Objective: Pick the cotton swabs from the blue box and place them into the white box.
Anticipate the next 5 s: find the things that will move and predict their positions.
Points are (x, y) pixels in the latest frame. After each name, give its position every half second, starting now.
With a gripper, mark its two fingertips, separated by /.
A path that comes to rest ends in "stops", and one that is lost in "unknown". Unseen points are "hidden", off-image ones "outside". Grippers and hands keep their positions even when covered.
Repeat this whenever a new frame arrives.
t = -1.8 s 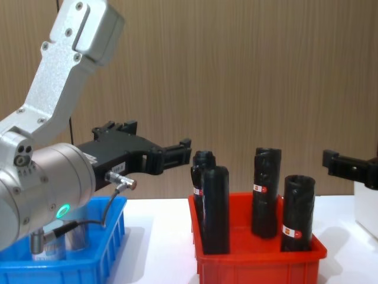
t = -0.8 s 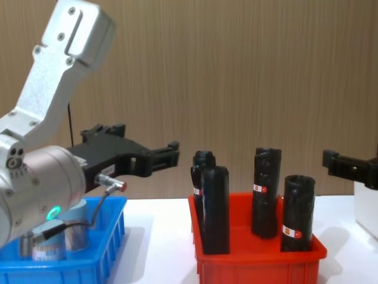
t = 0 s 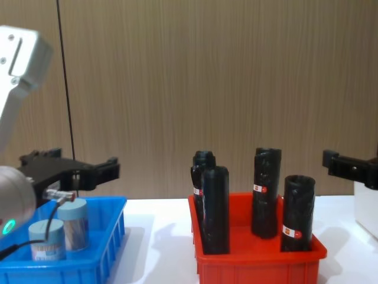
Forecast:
clear swab jar with light blue lid: (48, 244) (48, 244) (48, 244) (48, 244) (48, 244) (50, 238) (53, 230) (61, 217) (88, 187) (115, 156) (154, 148)
left gripper: (57, 156)/(115, 168) (39, 179)/(96, 187) (20, 202)/(77, 205) (17, 218)/(72, 220) (26, 226)/(75, 226) (31, 221)/(76, 222) (34, 213)/(76, 214) (42, 201)/(81, 203) (71, 168)/(108, 172) (100, 136)/(135, 142) (136, 127)/(171, 133)

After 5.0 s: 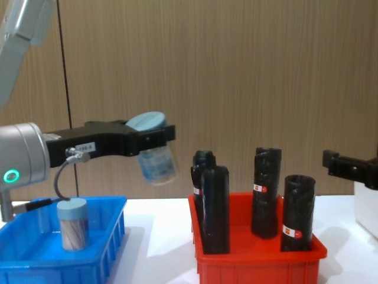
clear swab jar with light blue lid: (154, 148) (194, 149) (226, 158) (231, 165) stops
left gripper: (136, 127)/(171, 133) (176, 127)/(209, 129) (216, 134)/(241, 135) (222, 141)/(247, 143) stops
right gripper: (327, 159)/(377, 148) (327, 159)/(377, 148) (327, 159)/(377, 148) (326, 158)/(377, 148) (321, 158)/(373, 146) (302, 160)/(348, 145) (277, 172)/(315, 154) (254, 184)/(286, 161) (236, 189)/(266, 165) (219, 193)/(248, 169) (216, 189)/(227, 174)

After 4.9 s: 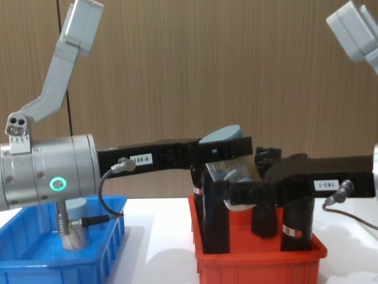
clear swab jar with light blue lid: (232, 168) (230, 162) (244, 155) (289, 148) (348, 139) hidden hidden hidden hidden hidden hidden
left gripper: (222, 143)/(248, 146) (219, 143)/(251, 146) (216, 144)/(252, 147) (216, 144)/(252, 147) (216, 144)/(252, 147) (216, 144)/(252, 147) (216, 144)/(252, 147) (216, 144)/(252, 147) (211, 147)/(248, 152) (201, 152)/(242, 161) (189, 154)/(233, 166)
right gripper: (216, 191)/(229, 174) (215, 182)/(225, 167) (229, 175)/(239, 160) (273, 166)/(285, 153) (331, 155)/(347, 145) outside outside outside outside outside outside

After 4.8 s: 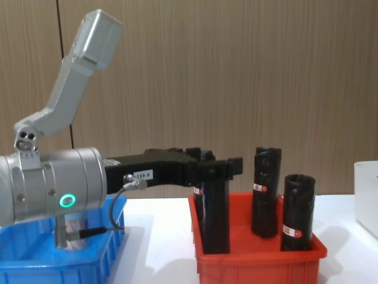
left gripper: (196, 155)/(238, 166) (179, 153)/(225, 168) (159, 145)/(211, 163) (140, 133)/(193, 154) (135, 130)/(189, 152) stops
right gripper: outside (347, 171)/(377, 160) (331, 162)/(377, 151) (327, 159)/(377, 148) (320, 164)/(370, 153) (311, 170)/(360, 159) (302, 176)/(350, 166) (293, 185)/(338, 175) (285, 196)/(328, 185) (280, 204)/(318, 192) (278, 200)/(303, 191)

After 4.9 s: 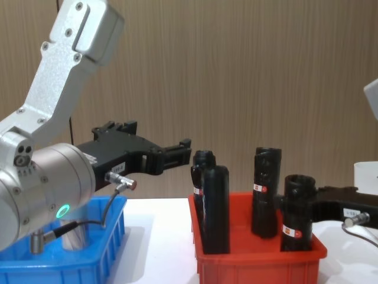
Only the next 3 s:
black garbage bag roll: (298, 217) (296, 211) (311, 167) (333, 129) (375, 114) hidden hidden
right gripper: (278, 202)/(304, 193) (280, 191)/(301, 182) (297, 141)/(317, 134) (320, 98)/(340, 92) (362, 82)/(377, 77) outside outside

